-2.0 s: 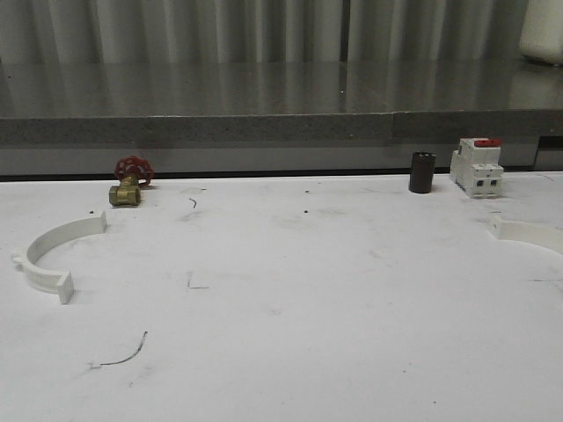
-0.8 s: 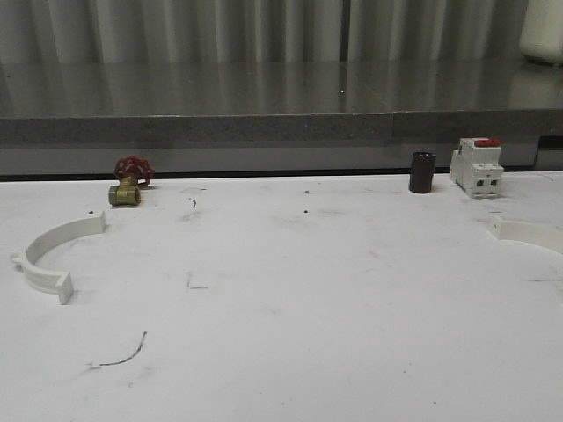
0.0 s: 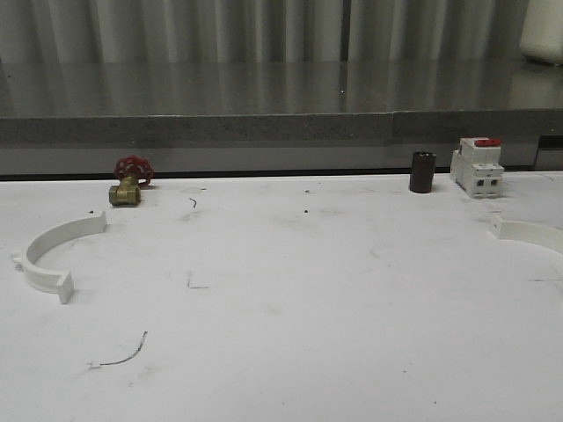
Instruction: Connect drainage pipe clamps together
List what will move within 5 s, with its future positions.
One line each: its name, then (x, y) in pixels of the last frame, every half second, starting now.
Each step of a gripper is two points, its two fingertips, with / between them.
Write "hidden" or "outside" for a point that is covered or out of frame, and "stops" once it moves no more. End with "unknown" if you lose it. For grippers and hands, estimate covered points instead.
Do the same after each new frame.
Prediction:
white half-ring pipe clamp: (57, 256) (57, 256) (57, 256) (57, 256) (58, 256) (61, 255) (71, 256) (124, 209) (225, 204) (296, 241) (295, 257)
robot's left gripper: outside outside outside outside (5, 235)/(54, 234) (16, 257)/(62, 255) (32, 266)/(49, 265) (66, 227)/(81, 227) (210, 200)/(224, 201) (260, 248)/(274, 248) (258, 259)/(275, 258)

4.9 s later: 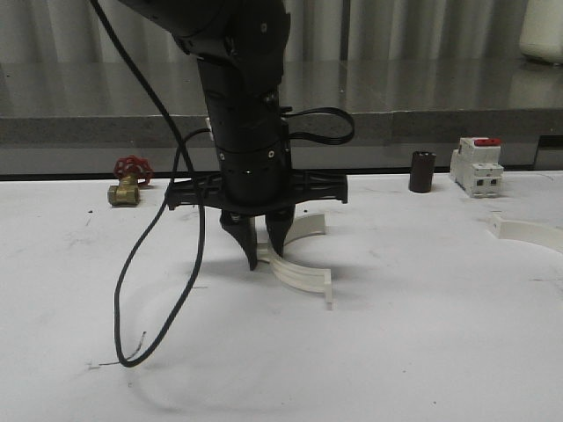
robot's left gripper: (258, 259)/(273, 259) (255, 256)/(280, 256) (215, 103)/(240, 107) outside outside outside stops

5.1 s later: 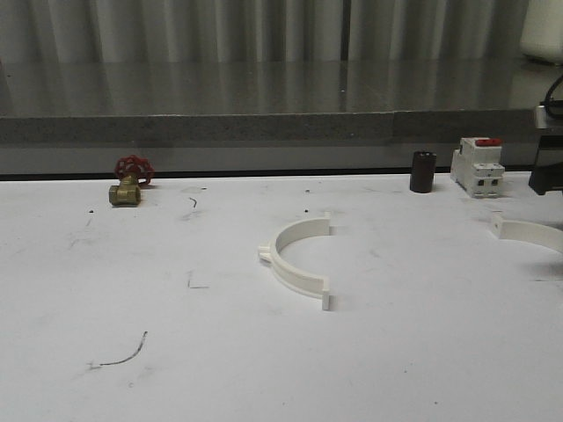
white half-ring pipe clamp: (550, 257) (552, 257) (499, 240) (447, 224) (401, 214) (389, 232) (377, 239) (371, 244) (368, 253) (365, 258) (364, 260)
robot's right gripper: outside outside outside (461, 207)/(485, 209) (427, 209)/(452, 209) (404, 238)/(429, 240) (393, 239)/(417, 241) (391, 245)/(415, 248) (388, 252)/(411, 255) (383, 261)/(406, 264) (379, 259)/(405, 263)

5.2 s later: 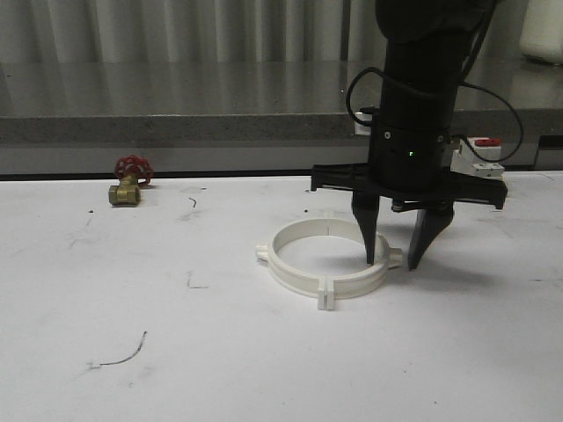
robot's right gripper: (373, 258)/(411, 264) (374, 210)/(413, 215) (476, 117)/(516, 115) outside outside outside stops

